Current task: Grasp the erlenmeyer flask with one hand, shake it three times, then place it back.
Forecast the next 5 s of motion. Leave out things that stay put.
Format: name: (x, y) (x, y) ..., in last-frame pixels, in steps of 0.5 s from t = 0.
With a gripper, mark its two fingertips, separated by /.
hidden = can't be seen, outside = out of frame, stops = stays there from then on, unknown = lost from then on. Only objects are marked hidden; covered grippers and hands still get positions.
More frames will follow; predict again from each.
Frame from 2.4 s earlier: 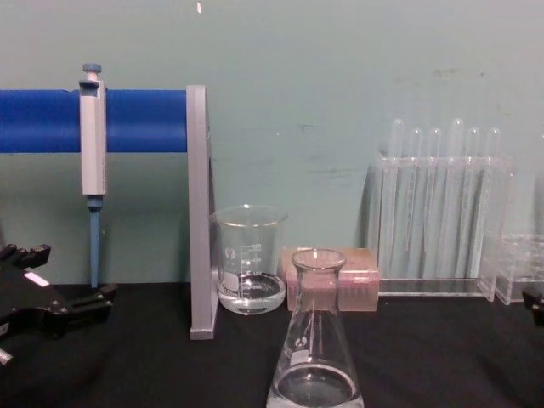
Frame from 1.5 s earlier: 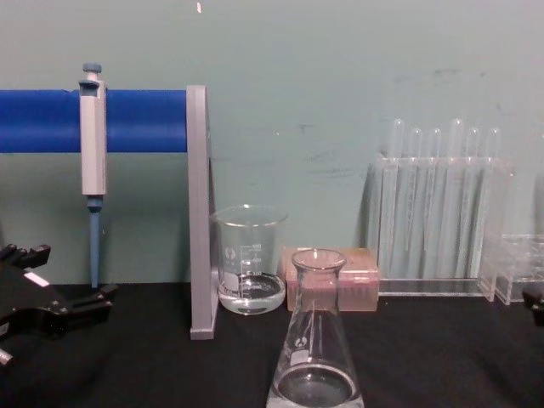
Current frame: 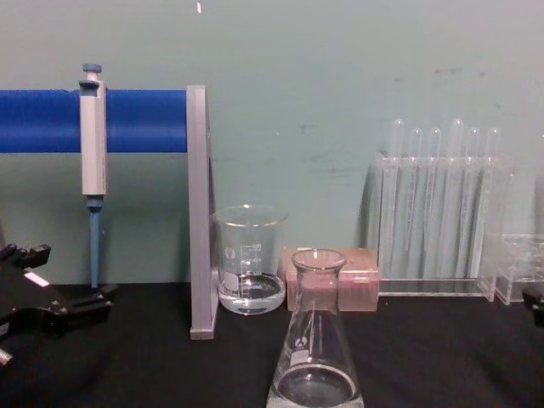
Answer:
robot's right gripper: (531, 293)/outside (531, 294)/outside (526, 295)/outside (509, 286)/outside (459, 310)/(505, 280) (385, 323)/(427, 288) (325, 317)/(366, 279) (289, 307)/(331, 270) (273, 302)/(315, 264) (266, 303)/(308, 264) (268, 301)/(307, 265)

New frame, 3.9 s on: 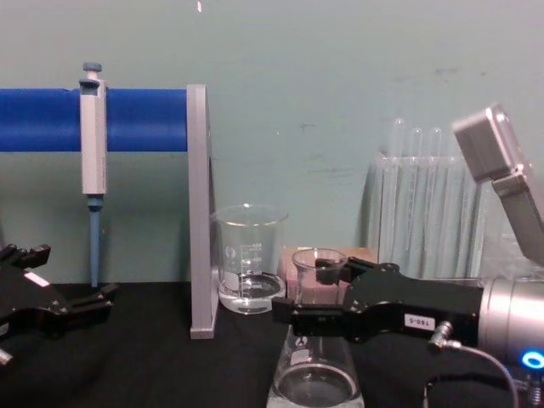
glass erlenmeyer flask: (316, 342) (316, 342) (316, 342) (317, 341) (321, 337) (345, 313) (383, 276) (410, 268) (408, 274) (371, 301) (327, 334)
robot's right gripper: (275, 303)/(317, 265) (266, 303)/(308, 264) (267, 302)/(308, 264) (274, 294)/(300, 270) (278, 290)/(298, 273) (296, 254)/(316, 239) (345, 205)/(368, 193) (379, 196)/(403, 185) (380, 203)/(403, 191) (334, 227)/(356, 213) (284, 255)/(303, 234)

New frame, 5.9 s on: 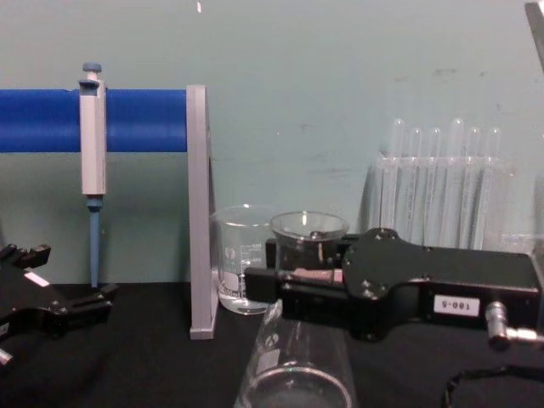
glass erlenmeyer flask: (298, 349) (348, 288) (418, 259) (464, 254) (482, 255) (464, 257) (418, 266) (373, 281) (346, 301) (319, 321) (324, 308)
robot's right gripper: (250, 274)/(268, 249) (309, 219)/(331, 204) (388, 194)/(414, 183) (441, 191)/(469, 183) (460, 192)/(489, 186) (445, 194)/(474, 187) (388, 199)/(414, 189) (326, 211)/(348, 195) (280, 236)/(298, 213) (269, 253)/(284, 227) (276, 239)/(294, 216)

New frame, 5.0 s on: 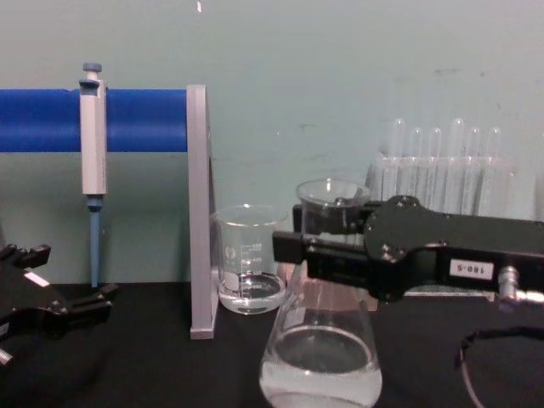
glass erlenmeyer flask: (324, 308) (373, 260) (431, 243) (471, 239) (484, 239) (462, 242) (421, 252) (388, 266) (377, 274) (372, 277) (364, 289)
robot's right gripper: (276, 239)/(294, 216) (337, 193)/(360, 178) (406, 176)/(433, 166) (448, 176)/(478, 169) (464, 178)/(495, 171) (442, 176)/(471, 169) (391, 185)/(416, 175) (349, 201)/(372, 188) (341, 206)/(363, 191) (337, 207)/(359, 193) (329, 222)/(350, 207)

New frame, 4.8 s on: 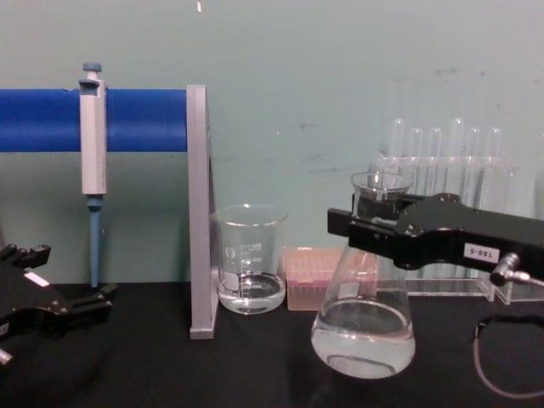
glass erlenmeyer flask: (368, 282) (357, 300) (348, 318) (346, 330) (345, 335) (346, 341) stops
robot's right gripper: (333, 214)/(355, 200) (322, 233)/(342, 219) (313, 256)/(333, 241) (310, 272)/(330, 256) (308, 282)/(327, 266) (308, 288)/(327, 272) (308, 287)/(328, 271) (299, 294)/(336, 264) (297, 298)/(340, 262) (318, 304)/(360, 267) (356, 307)/(395, 267)

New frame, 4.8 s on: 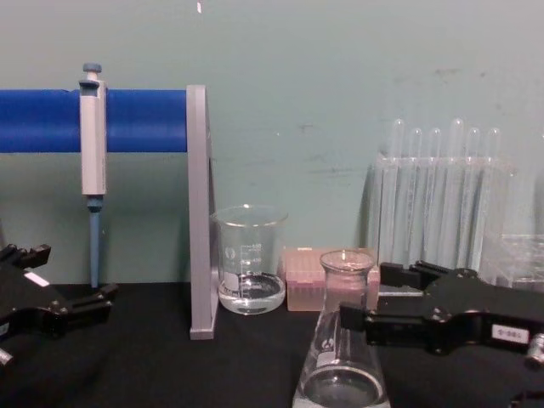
robot's right gripper: (342, 309)/(382, 269) (371, 293)/(408, 254) (396, 222)/(439, 193) (424, 225)/(481, 208) (419, 286)/(476, 267) (419, 299)/(475, 279) stops

